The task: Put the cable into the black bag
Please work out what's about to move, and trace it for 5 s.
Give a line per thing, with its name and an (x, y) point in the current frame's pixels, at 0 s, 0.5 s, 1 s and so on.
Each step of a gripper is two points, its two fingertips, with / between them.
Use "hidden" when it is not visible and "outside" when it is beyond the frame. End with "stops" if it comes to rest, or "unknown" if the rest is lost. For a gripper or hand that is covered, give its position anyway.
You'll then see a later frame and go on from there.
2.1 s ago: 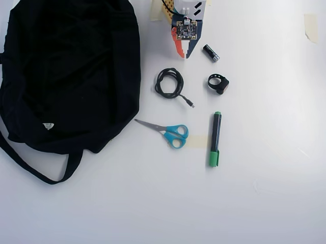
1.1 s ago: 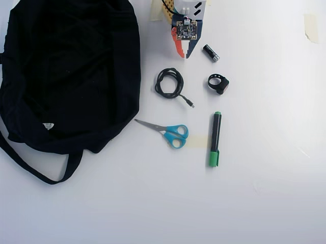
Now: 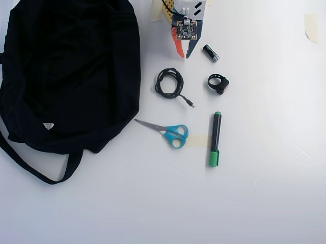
gripper: (188, 56)/(188, 56) (188, 56)/(188, 56) (189, 56)/(189, 56) (192, 71)/(192, 71) (198, 90)/(198, 90) (198, 111)/(198, 111) (198, 125)/(198, 125) (188, 127)/(188, 127) (190, 128)/(190, 127) (181, 128)/(181, 128) (207, 95)/(207, 95)

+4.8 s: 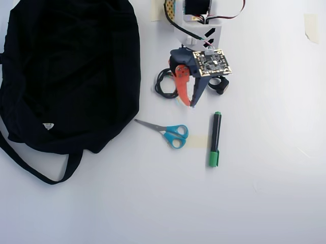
gripper: (195, 110)/(195, 110) (217, 75)/(217, 75) (206, 69)/(206, 69) (186, 68)/(186, 69) (185, 73)/(176, 80) (187, 79)/(176, 88) (190, 79)/(180, 89) (190, 85)/(181, 94) (190, 87)/(181, 96) (190, 87)/(189, 89) (190, 88)/(189, 89)

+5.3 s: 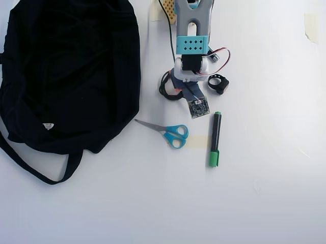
coiled black cable: (174, 86) (176, 89) (178, 86) (172, 86) (166, 85) (157, 87) (131, 78) (103, 60) (75, 40) (78, 44) (78, 46)
gripper: (190, 90)/(189, 91) (192, 92)/(191, 93) (196, 90)/(195, 91) (192, 93)/(190, 94) (185, 95)/(184, 96) (181, 102)/(179, 102) (145, 96)/(143, 96) (111, 79)/(109, 78) (76, 61)/(75, 60) (79, 64)/(62, 54) (165, 77)/(156, 77)

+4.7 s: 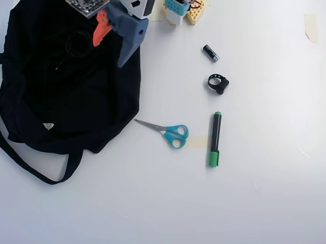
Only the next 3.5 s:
gripper: (118, 76)/(96, 70) (172, 75)/(170, 75) (182, 63)/(182, 63) (193, 58)/(193, 58) (193, 62)/(193, 62) (191, 56)/(191, 56) stops

